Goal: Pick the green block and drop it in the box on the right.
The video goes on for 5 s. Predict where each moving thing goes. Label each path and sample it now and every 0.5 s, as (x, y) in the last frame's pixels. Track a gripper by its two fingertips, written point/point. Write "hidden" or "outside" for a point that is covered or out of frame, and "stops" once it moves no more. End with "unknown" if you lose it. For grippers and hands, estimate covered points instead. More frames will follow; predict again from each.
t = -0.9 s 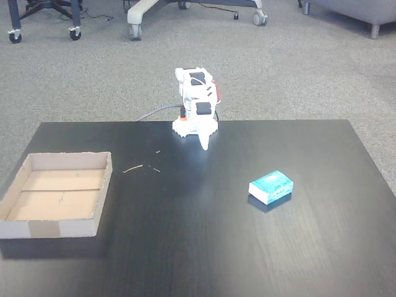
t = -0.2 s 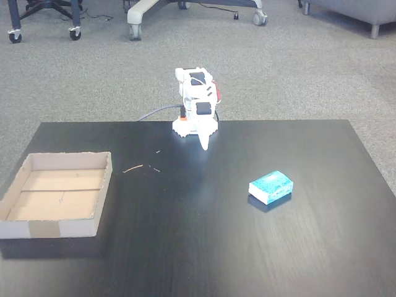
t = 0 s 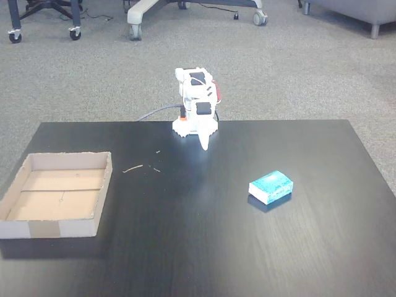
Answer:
green-blue block: (271, 187) (271, 187) (271, 187) (268, 186) (195, 145) (60, 135) (62, 184) stops
white robot gripper: (205, 150)/(206, 148) (216, 135)/(218, 134) (231, 161)/(270, 151) (247, 173)/(276, 177) (185, 139)/(201, 150) (53, 132)/(55, 139) (50, 147)/(64, 157) (189, 110)/(192, 109) (203, 143)/(205, 141) (207, 149)/(208, 148) (207, 149)/(208, 148)

